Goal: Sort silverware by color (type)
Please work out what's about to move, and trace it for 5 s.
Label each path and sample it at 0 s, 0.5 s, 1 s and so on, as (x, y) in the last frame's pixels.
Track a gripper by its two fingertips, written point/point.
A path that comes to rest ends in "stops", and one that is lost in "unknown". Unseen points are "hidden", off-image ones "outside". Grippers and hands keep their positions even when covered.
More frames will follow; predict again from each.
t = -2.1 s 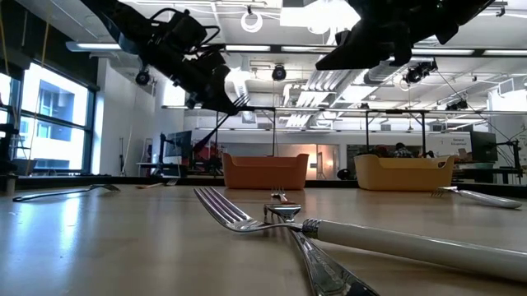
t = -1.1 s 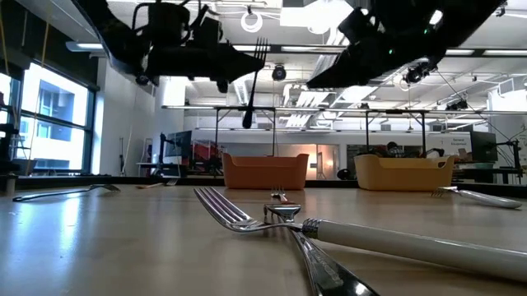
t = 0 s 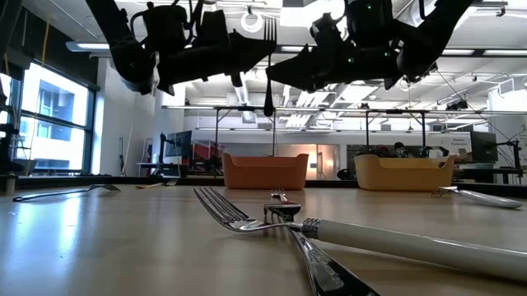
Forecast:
black fork: (269, 67) (271, 63) (274, 58) (279, 51) (282, 49) (295, 59) (333, 190) (339, 190) (345, 189) stops
robot's left gripper: (277, 44)/(277, 43) (277, 43)/(277, 42) (279, 35)/(279, 35) (286, 23)/(286, 23) (288, 26)/(288, 26) (283, 52)/(284, 49) (259, 86)/(259, 86) (251, 83)/(251, 83) (257, 76)/(257, 76) (244, 96)/(244, 96) (221, 102)/(221, 102)
robot's right gripper: (266, 72)/(267, 76) (279, 64)/(280, 69) (279, 57)/(279, 62) (280, 51)/(278, 56) (278, 53)/(278, 53) (296, 62)/(296, 62) (355, 95)/(355, 95) (350, 118)/(350, 118) (348, 158)/(349, 159) (342, 183)/(345, 183) (339, 192)/(341, 192)

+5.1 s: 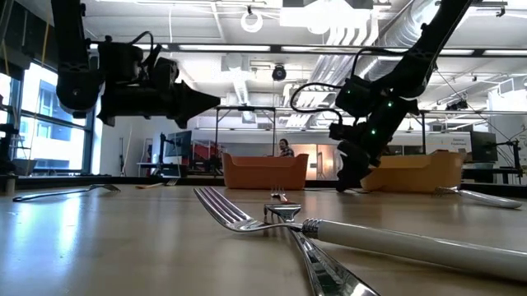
black fork: (346, 189) (362, 178) (380, 166) (403, 152) hidden hidden hidden hidden hidden hidden hidden
yellow plastic bin: (411, 173) (410, 173) (409, 173) (408, 173) (406, 173) (406, 172) (405, 171) (405, 170) (403, 169) (398, 173) (396, 173)
robot's right gripper: (339, 192)/(341, 192) (346, 193)/(346, 193) (354, 154)/(354, 155) (399, 147)/(399, 147) (392, 174)/(393, 174) (405, 152)/(407, 154) (441, 168)/(441, 168) (453, 161)/(453, 161) (455, 142)/(455, 142) (378, 133)/(378, 133) (352, 161)/(352, 161)

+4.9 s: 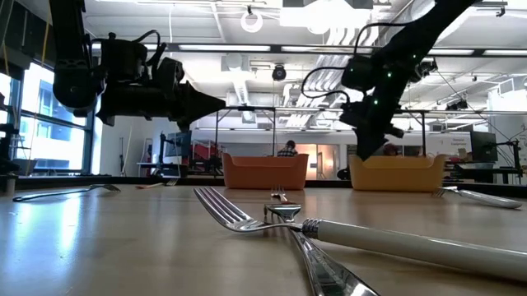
robot's left gripper: (226, 105)/(226, 105) (222, 106)/(222, 106) (218, 90)/(218, 90) (218, 88)/(218, 88) (218, 89)/(218, 89) (221, 100)/(221, 100) (222, 101)/(222, 101) (221, 114)/(221, 114) stops
robot's right gripper: (357, 162)/(357, 162) (345, 132)/(345, 132) (395, 165)/(395, 165) (410, 169)/(410, 169) (413, 164)/(413, 164) (340, 142)/(340, 142) (343, 158)/(343, 158) (329, 139)/(329, 139) (315, 123)/(315, 123) (313, 124)/(313, 124) (308, 116)/(308, 116)

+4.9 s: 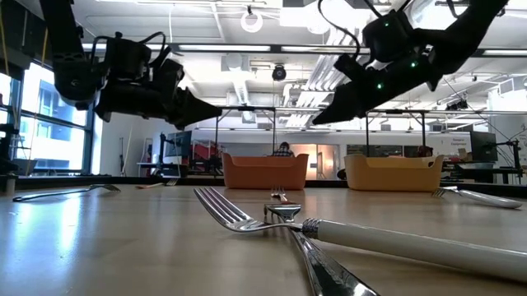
robot's left gripper: (223, 113)/(223, 113) (224, 116)/(224, 116) (227, 115)/(227, 115) (229, 118)/(229, 117) (203, 137)/(199, 135) (116, 160)/(103, 158) (6, 126)/outside outside outside outside outside
robot's right gripper: (312, 122)/(312, 122) (310, 104)/(310, 104) (346, 79)/(346, 79) (377, 55)/(377, 55) (373, 69)/(373, 69) (367, 83)/(367, 83) (364, 99)/(364, 99) stops

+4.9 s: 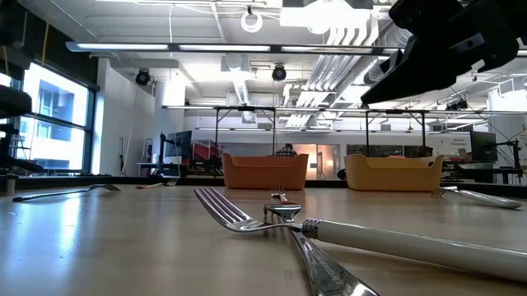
fork with orange-brown handle: hidden (159, 76) (180, 64) (215, 44) (250, 24) (257, 20) (257, 20) (258, 21) (258, 23) (276, 21) (321, 12)
robot's left gripper: outside (114, 87)/(114, 87) (224, 29)/(224, 29) (246, 8)/(246, 8) outside outside outside (262, 0)/(262, 0) (262, 3)/(262, 3) (264, 14)/(264, 12) (258, 39)/(257, 35)
robot's right gripper: (364, 100)/(364, 100) (368, 109)/(368, 109) (313, 71)/(313, 71) (287, 32)/(288, 45) (252, 37)/(256, 46) (264, 23)/(266, 29) (259, 13)/(261, 26) (258, 16)/(259, 23) (239, 29)/(242, 35) (250, 42)/(250, 42) (303, 21)/(303, 21)

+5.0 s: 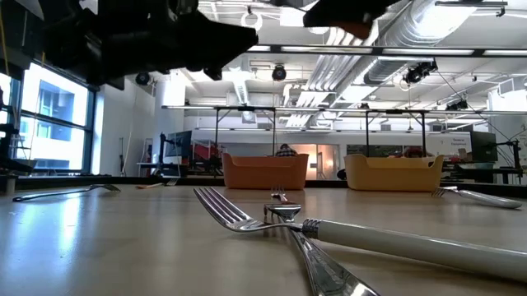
fork with orange-brown handle: (321, 12) (412, 34) hidden hidden hidden hidden hidden hidden hidden hidden hidden
robot's left gripper: (258, 39)/(257, 35) (235, 73)/(235, 73) (231, 69)/(231, 69) (232, 72)/(232, 72) (210, 75)/(210, 75) (172, 73)/(172, 73) (164, 68)/(164, 68) (162, 73)/(162, 73) (162, 76)/(162, 76) (161, 79)/(161, 79) (161, 80)/(161, 80)
robot's right gripper: (303, 21)/(303, 21) (428, 45)/(428, 45) outside outside outside outside outside outside outside outside outside

